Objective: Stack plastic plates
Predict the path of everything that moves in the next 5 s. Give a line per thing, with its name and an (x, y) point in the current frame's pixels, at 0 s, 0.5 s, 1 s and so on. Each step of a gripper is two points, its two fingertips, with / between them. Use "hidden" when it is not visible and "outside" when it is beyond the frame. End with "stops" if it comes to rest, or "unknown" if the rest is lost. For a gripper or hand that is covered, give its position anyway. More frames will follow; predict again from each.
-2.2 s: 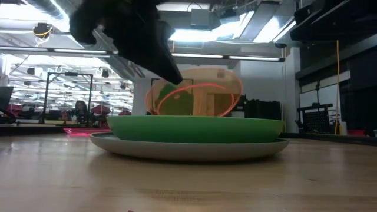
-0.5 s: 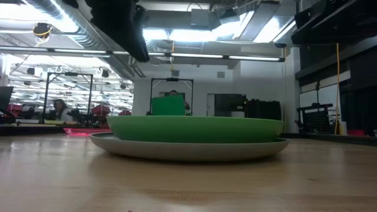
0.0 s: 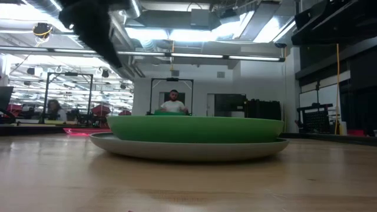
translucent pink plate: (94, 131) (94, 131) (94, 131) (94, 131) (94, 131) (94, 131) (94, 131) (97, 131) (100, 132) (127, 122) (180, 82)
robot's left gripper: (121, 67)/(121, 67) (98, 94)/(100, 95) (92, 112)/(95, 115) (90, 125)/(92, 128) (93, 129)/(94, 132) (94, 130)/(96, 133) (95, 131)/(96, 133) (99, 132)/(99, 133) (98, 133)/(98, 133) (118, 121)/(118, 121) (156, 72)/(156, 72)
robot's right gripper: (313, 29)/(296, 35) (306, 31)/(291, 36) (298, 34)/(285, 39) (297, 36)/(284, 40) (298, 37)/(285, 42) (298, 43)/(285, 47) (297, 49)/(284, 51) (296, 47)/(284, 50) stops

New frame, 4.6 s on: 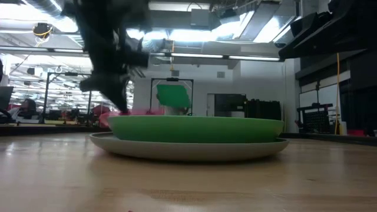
translucent pink plate: (133, 120) (191, 72) (196, 108) hidden hidden hidden hidden hidden hidden hidden hidden
robot's left gripper: (126, 113)/(126, 113) (168, 63)/(168, 63) (172, 97)/(172, 98) (133, 83)/(125, 83) (26, 73)/(5, 64) (74, 82)/(64, 73) outside outside outside outside outside
robot's right gripper: (294, 48)/(282, 50) (292, 47)/(281, 50) (292, 47)/(281, 50) (290, 44)/(279, 47) (293, 44)/(281, 47) (294, 44)/(282, 47) (288, 45)/(277, 46) (285, 44)/(276, 45) stops

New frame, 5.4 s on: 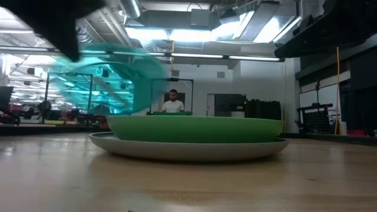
translucent teal plate: (108, 79) (187, 87) (200, 108) hidden hidden hidden hidden hidden hidden hidden hidden
robot's left gripper: (77, 62)/(77, 62) (171, 69)/(171, 69) (184, 100)/(182, 101) (172, 63)/(165, 62) (155, 61)/(153, 59) (120, 68)/(119, 66) (110, 61)/(110, 61) (106, 64)/(106, 64) (103, 63)/(102, 63) (100, 52)/(100, 52) (100, 52)/(100, 52)
robot's right gripper: (285, 44)/(277, 49) (286, 46)/(278, 51) (292, 47)/(283, 53) (277, 46)/(269, 50) (265, 49)/(262, 52) (280, 47)/(280, 48) (297, 45)/(297, 45) (298, 51)/(298, 51) stops

